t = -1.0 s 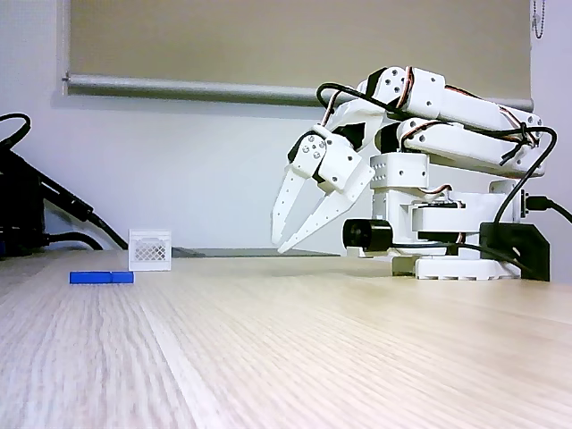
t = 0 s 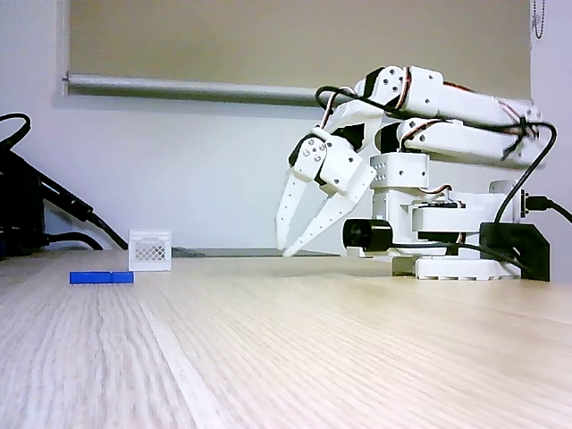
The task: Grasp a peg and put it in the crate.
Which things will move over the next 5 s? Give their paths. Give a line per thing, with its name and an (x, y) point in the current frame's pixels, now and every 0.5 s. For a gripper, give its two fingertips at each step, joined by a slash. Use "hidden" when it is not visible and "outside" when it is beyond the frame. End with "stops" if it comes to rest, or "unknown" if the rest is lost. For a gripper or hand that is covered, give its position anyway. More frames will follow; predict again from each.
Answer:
blue peg: (102, 277) (102, 277) (102, 277) (102, 277) (102, 277) (102, 277) (101, 277) (89, 260) (97, 207) (139, 182) (148, 211)
gripper: (281, 251)/(281, 251) (256, 244)/(256, 244) (190, 212)/(190, 212) (135, 240)/(135, 240) (121, 244)/(119, 242) (108, 261)/(105, 260) (113, 278)/(110, 279) (95, 275)/(94, 275) (107, 201)/(105, 200) (144, 190)/(141, 189) (152, 205)/(149, 204)

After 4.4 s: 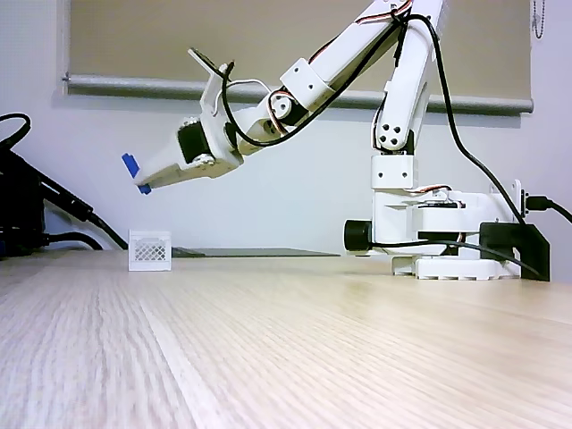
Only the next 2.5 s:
blue peg: (137, 174) (145, 203) (154, 232) (157, 244) stops
gripper: (140, 184)/(137, 183) (151, 202)/(148, 201) (149, 209)/(138, 206) (144, 206)/(143, 206) (153, 157)/(153, 157) (204, 148)/(204, 148)

